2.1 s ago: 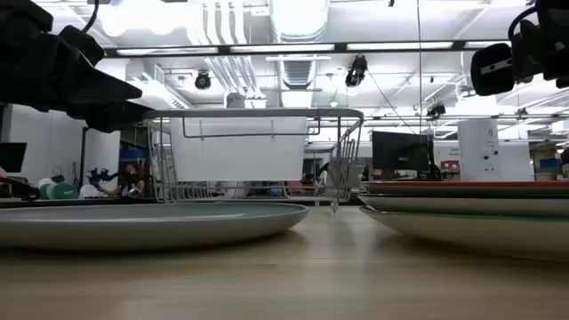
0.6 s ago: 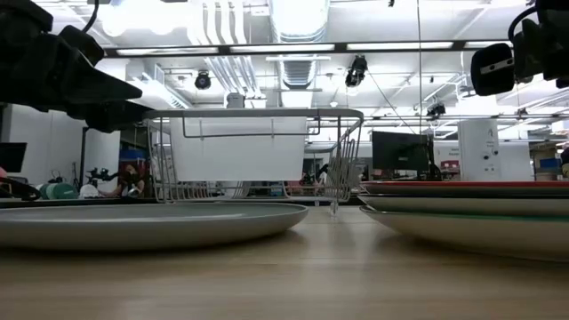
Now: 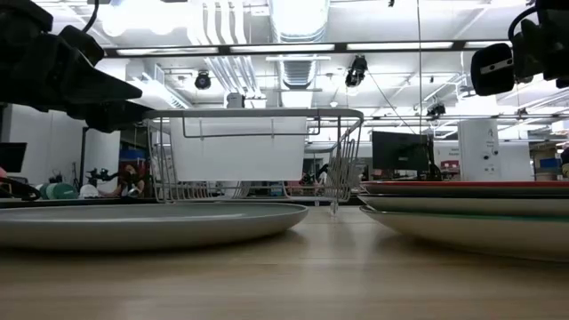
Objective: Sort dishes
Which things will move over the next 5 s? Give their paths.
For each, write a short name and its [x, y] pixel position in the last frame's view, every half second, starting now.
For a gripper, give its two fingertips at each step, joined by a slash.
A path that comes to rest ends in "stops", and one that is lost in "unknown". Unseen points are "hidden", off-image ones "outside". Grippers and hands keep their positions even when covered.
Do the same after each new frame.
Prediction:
left gripper: [142, 92]/[156, 110] [142, 92]/[156, 110] [142, 92]/[156, 110] [142, 92]/[156, 110] [140, 64]/[156, 88] [138, 34]/[156, 63] [136, 4]/[156, 39] [139, 7]/[159, 42] [147, 22]/[165, 53] [152, 34]/[169, 65] [156, 44]/[172, 74]
right gripper: [567, 0]/[523, 21] [567, 0]/[523, 21] [567, 0]/[523, 21] [567, 0]/[523, 21] [556, 6]/[512, 25] [541, 11]/[501, 30] [527, 17]/[490, 34] [538, 20]/[500, 35] [534, 16]/[496, 36] [538, 11]/[498, 35] [547, 2]/[503, 28]

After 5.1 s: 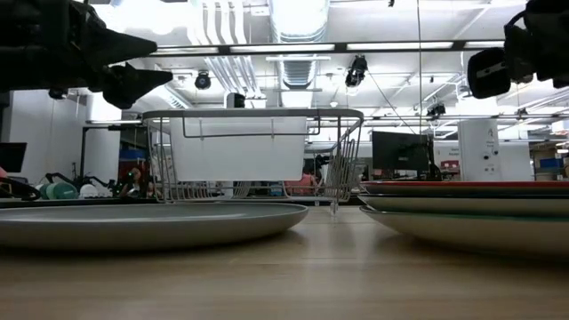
left gripper: [157, 46]/[173, 76] [149, 16]/[172, 60] [130, 0]/[162, 28] [172, 0]/[197, 23] [211, 0]/[228, 16] [237, 1]/[248, 30] [200, 25]/[212, 79] [116, 84]/[133, 121] [78, 148]/[98, 165] [60, 195]/[71, 196] [74, 217]/[59, 208]
right gripper: [549, 0]/[505, 27] [548, 0]/[505, 20] [498, 0]/[474, 26] [467, 0]/[453, 10] [433, 7]/[431, 8] [410, 25]/[417, 26] [413, 37]/[420, 39] [415, 47]/[422, 47] [417, 56]/[424, 57] [418, 63]/[425, 64] [418, 66]/[425, 67]

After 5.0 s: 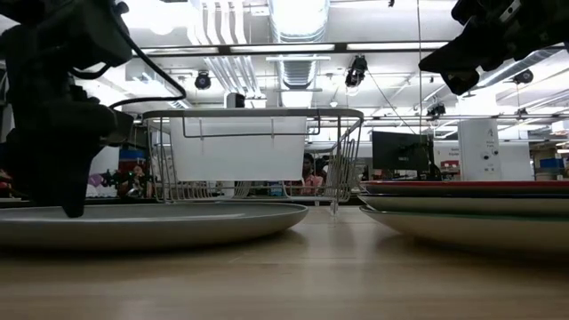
grey plate: [124, 224] [124, 224] [126, 225] [102, 236] [90, 241] hidden hidden [210, 0] [202, 57] [242, 94] [259, 115]
left gripper: [74, 217]/[59, 208] [76, 218]/[60, 210] [60, 220]/[50, 211] [51, 219]/[45, 213] [61, 190]/[55, 187] outside outside outside outside [241, 64]/[238, 60] [243, 72]/[240, 67]
right gripper: [418, 66]/[425, 67] [418, 67]/[425, 68] [418, 69]/[426, 70] [419, 70]/[426, 71] [419, 70]/[426, 71] [418, 70]/[426, 70] [418, 68]/[425, 69] [411, 66]/[418, 67] [397, 59]/[404, 59] [393, 49]/[401, 49] [391, 42]/[399, 42]

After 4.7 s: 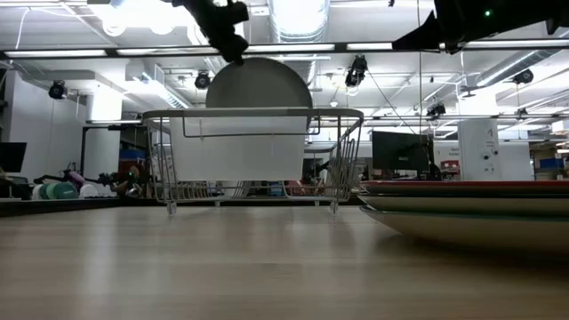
grey plate: [259, 108] [260, 120] [261, 132] [261, 144] [266, 152] stops
left gripper: [241, 64]/[238, 60] [244, 77]/[241, 72] [247, 89]/[243, 85] [248, 101]/[242, 98] [250, 106]/[235, 104] [245, 103]/[226, 97] [266, 59]/[252, 52] [289, 24]/[282, 18] [294, 46]/[292, 39] [339, 89]/[341, 82] [388, 135]/[392, 127]
right gripper: [391, 44]/[399, 44] [391, 40]/[399, 40] [390, 35]/[398, 36] [391, 34]/[399, 35] [391, 36]/[399, 37] [391, 37]/[399, 38] [390, 36]/[398, 37] [395, 46]/[403, 46] [417, 82]/[424, 82] [448, 127]/[438, 108] [466, 154]/[445, 121]

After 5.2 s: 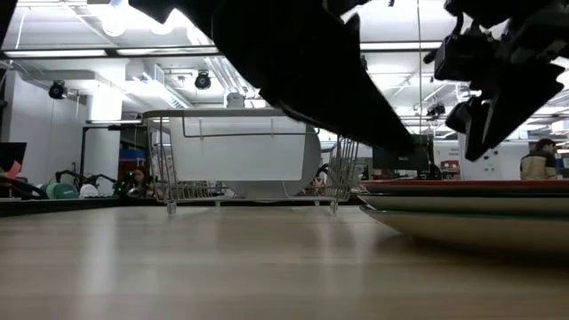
red patterned plate: [510, 190] [509, 187] [502, 180] [494, 173] [485, 162] [464, 143] [432, 123] [399, 105] [397, 86] [405, 43] [420, 15]
blue-rimmed plate: [514, 206] [514, 207] [506, 207] [498, 207] [495, 206] [482, 204] [466, 203] [476, 205] [480, 204] stops
green-rimmed plate: [514, 231] [514, 231] [508, 231] [503, 232] [501, 232] [495, 232] [486, 231] stops
left gripper: [409, 154]/[413, 145] [429, 190]/[432, 184] [426, 186]/[431, 178] [423, 182]/[430, 172] [418, 122]/[415, 120] [390, 44]/[369, 57] [360, 41]/[334, 53] [365, 60]/[336, 60] [353, 46]/[337, 39] [358, 12]/[341, 5] outside
right gripper: [470, 160]/[447, 124] [493, 181]/[471, 178] [477, 169]/[461, 164] [460, 158]/[451, 151] [446, 137]/[439, 129] [433, 108]/[427, 99] [417, 75]/[415, 65] [405, 44]/[409, 36] [416, 37]/[422, 30] [437, 30]/[444, 24] [441, 23]/[447, 18]

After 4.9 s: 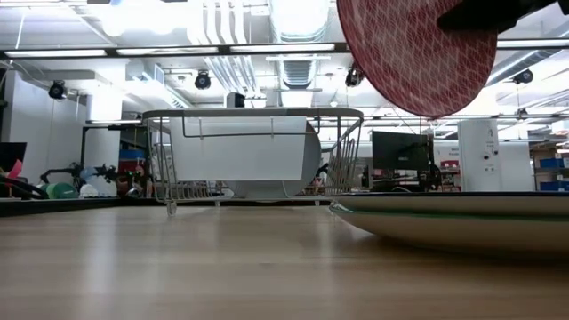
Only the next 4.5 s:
red patterned plate: [416, 16] [445, 10] [470, 5] [495, 1] [343, 9] [311, 51] [300, 79] [291, 97] [278, 113] [276, 117]
left gripper: outside outside outside outside outside [209, 27]/[204, 20] outside outside [264, 23]/[258, 21] [272, 40]/[266, 39]
right gripper: [437, 23]/[444, 18] [452, 24]/[458, 19] outside outside [360, 7]/[365, 2] [326, 49]/[331, 44] [313, 77]/[318, 71] [305, 93]/[310, 88] [295, 107]/[300, 102] [293, 109]/[298, 104]

